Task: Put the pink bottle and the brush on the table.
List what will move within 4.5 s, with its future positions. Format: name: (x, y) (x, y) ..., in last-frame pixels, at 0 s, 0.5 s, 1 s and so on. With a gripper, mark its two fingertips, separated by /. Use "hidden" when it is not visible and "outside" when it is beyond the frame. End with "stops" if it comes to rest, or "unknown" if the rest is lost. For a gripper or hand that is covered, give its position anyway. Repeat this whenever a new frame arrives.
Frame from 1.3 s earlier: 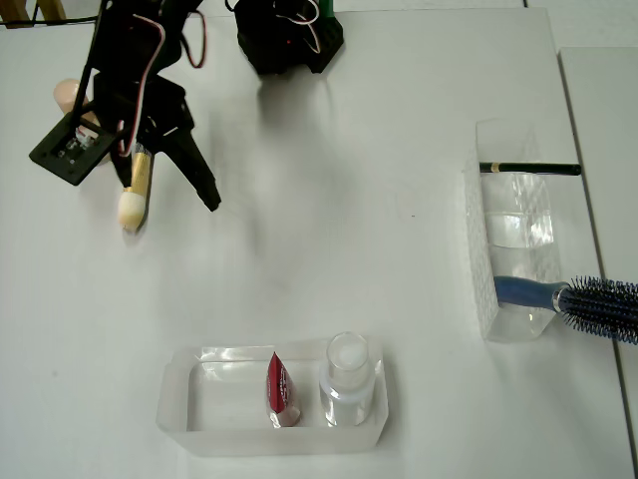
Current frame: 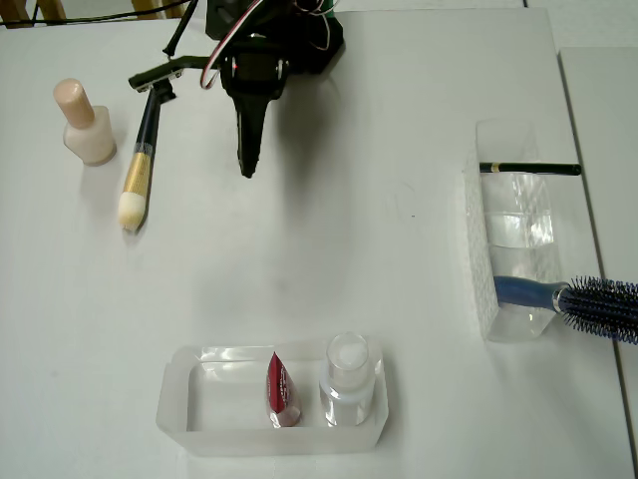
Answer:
gripper: (247, 179)/(247, 179) (268, 177)/(268, 177) (272, 173)/(272, 173) stops

